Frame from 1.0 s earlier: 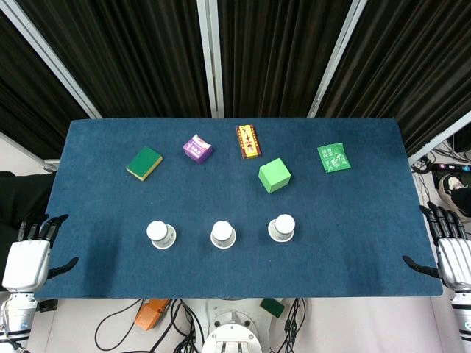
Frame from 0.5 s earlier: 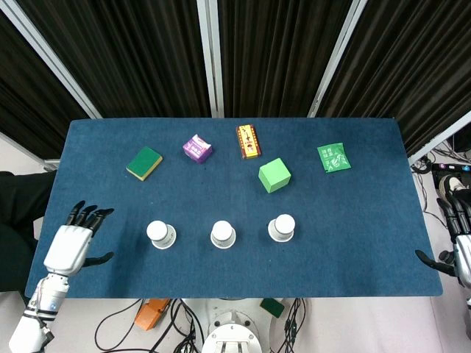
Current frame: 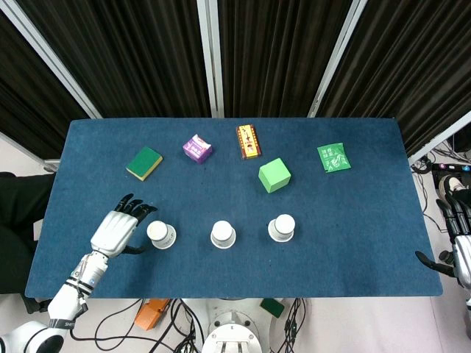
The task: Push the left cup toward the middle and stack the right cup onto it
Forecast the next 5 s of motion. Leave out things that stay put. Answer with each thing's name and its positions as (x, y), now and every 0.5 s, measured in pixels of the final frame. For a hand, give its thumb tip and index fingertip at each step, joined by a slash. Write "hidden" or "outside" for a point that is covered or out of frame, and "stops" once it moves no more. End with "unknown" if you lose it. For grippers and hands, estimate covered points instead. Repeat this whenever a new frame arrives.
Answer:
white paper cup: (160, 234) (162, 234) (181, 232) (194, 232) stops
white paper cup: (282, 228) (282, 228) (282, 228) (282, 228) (282, 228) (282, 228) (282, 228) (279, 227) (256, 227) (211, 229) (205, 225)
left robot hand: (144, 249)/(157, 209) (148, 246)/(157, 217) (167, 243)/(176, 216) (180, 242)/(190, 216) (180, 245)/(193, 213) (159, 241)/(169, 202) (130, 235)/(131, 196) (123, 237)/(124, 198) (118, 238)/(118, 199) (115, 240)/(114, 201) (113, 240)/(112, 200)
right robot hand: (416, 252)/(436, 200) (415, 253)/(436, 201) (417, 254)/(439, 202) (418, 254)/(440, 203) (408, 254)/(425, 202) (361, 249)/(361, 199) (305, 243)/(290, 203) (289, 238)/(277, 210) (266, 235)/(255, 210) (222, 236)/(207, 210) (213, 232)/(198, 207)

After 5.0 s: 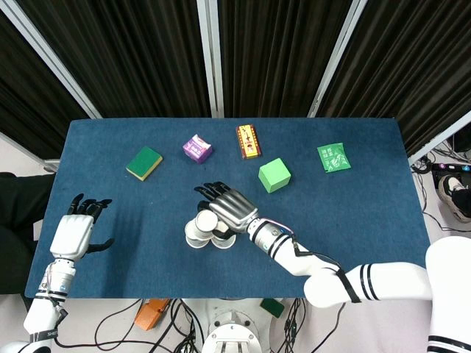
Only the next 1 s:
left robot hand: (113, 240)/(112, 200) (113, 240)/(111, 200) (106, 237)/(103, 197)
right robot hand: (213, 232)/(198, 207) (211, 232)/(194, 207) (233, 218)/(211, 182)

